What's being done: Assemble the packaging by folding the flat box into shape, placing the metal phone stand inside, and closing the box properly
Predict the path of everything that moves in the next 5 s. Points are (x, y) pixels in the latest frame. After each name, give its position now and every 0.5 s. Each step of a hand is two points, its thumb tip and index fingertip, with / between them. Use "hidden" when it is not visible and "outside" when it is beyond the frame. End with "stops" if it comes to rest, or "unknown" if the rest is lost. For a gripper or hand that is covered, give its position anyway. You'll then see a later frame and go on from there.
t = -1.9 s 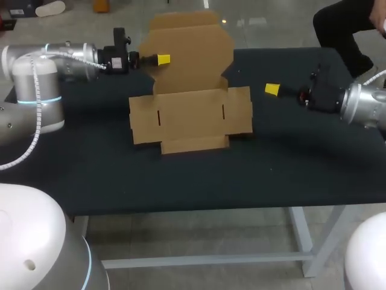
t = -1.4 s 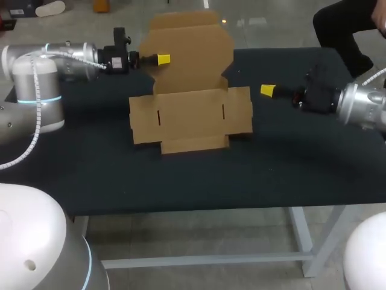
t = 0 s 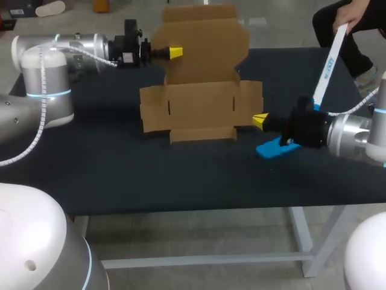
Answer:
brown cardboard box: (201, 77) (202, 64) (203, 50) (203, 51) (203, 61) (201, 69) (197, 75) (197, 79) (197, 80) stops
white and blue toy hockey stick: (312, 100) (301, 81) (290, 62) (364, 19) hidden hidden hidden hidden hidden hidden hidden
human hand: (347, 33)/(335, 33) (349, 30)/(337, 27) (351, 27)/(340, 21) (377, 16)/(368, 14) (385, 31)/(378, 30) (385, 35)/(379, 36) (385, 35)/(380, 37) stops
robot's right gripper: (259, 119) (253, 124) (252, 125) (249, 124) (250, 123) (250, 124) (249, 124) (250, 127) (249, 129) (247, 135) (240, 135)

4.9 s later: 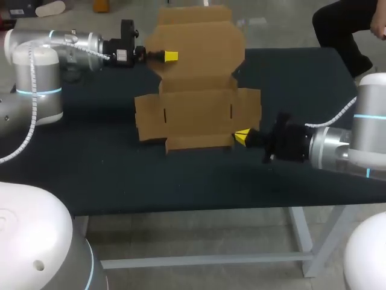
robot's right gripper: (241, 135) (236, 136) (233, 139) (230, 139) (218, 143) (207, 145) (207, 146) (205, 147) (200, 146) stops

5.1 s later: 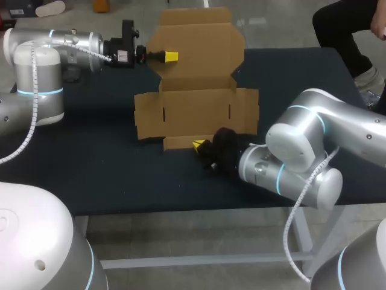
brown cardboard box: (197, 82) (197, 82) (197, 83) (196, 85) (195, 86) (195, 87) (196, 89) (197, 92) stops
human hand: (385, 35)/(381, 39) (385, 35)/(381, 39) (384, 35)/(378, 39) (382, 36)/(374, 39) (379, 37)/(371, 38) (378, 38)/(368, 37) (377, 37)/(367, 36) (376, 37)/(365, 34) (376, 36)/(366, 35) (378, 36)/(369, 37) (379, 36)/(372, 39)
robot's left gripper: (173, 56) (173, 56) (173, 58) (171, 62) (171, 66) (171, 69) (173, 72) (173, 78) (174, 81) stops

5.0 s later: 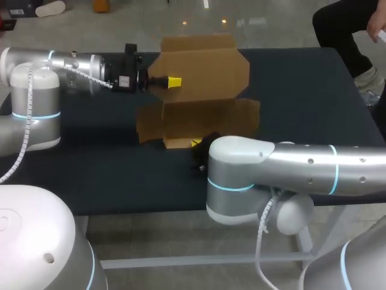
brown cardboard box: (198, 94) (199, 94) (199, 95) (198, 97) (199, 99) stops
robot's left gripper: (175, 81) (176, 81) (176, 83) (175, 87) (175, 91) (176, 94) stops
robot's right gripper: (197, 144) (197, 144) (197, 145) (197, 145) (197, 145) (198, 145) (198, 145) (198, 145) (196, 144) (199, 147) (206, 149)

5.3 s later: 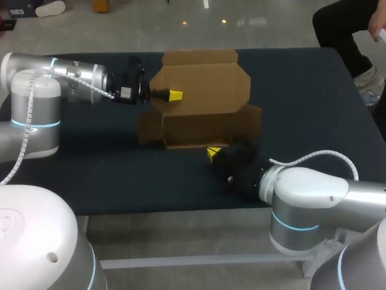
white and blue toy hockey stick: (382, 36) (382, 36) (381, 37) (374, 51) (371, 56) (371, 51) (374, 47) (379, 41) (380, 39) (373, 38) (373, 38)
human hand: (379, 36)/(372, 39) (379, 36)/(372, 39) (373, 34)/(366, 38) (369, 32)/(361, 38) (371, 33)/(363, 41) (374, 36)/(368, 45) (379, 39)/(372, 47) (383, 40)/(376, 46) (383, 40)/(376, 44) (376, 36)/(367, 44) (376, 37)/(368, 45)
robot's right gripper: (213, 152) (226, 156) (239, 159) (252, 164) (263, 164) (269, 162) (278, 158) (283, 145) (274, 133) (266, 127) (258, 122)

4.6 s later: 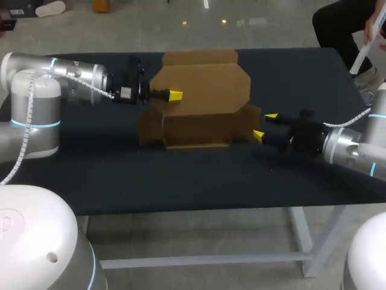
human hand: (374, 36)/(366, 44) (376, 37)/(369, 45) (375, 36)/(367, 44) (375, 36)/(366, 43) (375, 36)/(367, 43) (376, 37)/(368, 43) (377, 37)/(369, 43) stops
robot's right gripper: (265, 125) (257, 122) (255, 126) (252, 130) (246, 136) (237, 137) (230, 139) (241, 145) (253, 145) (258, 139) (259, 139)

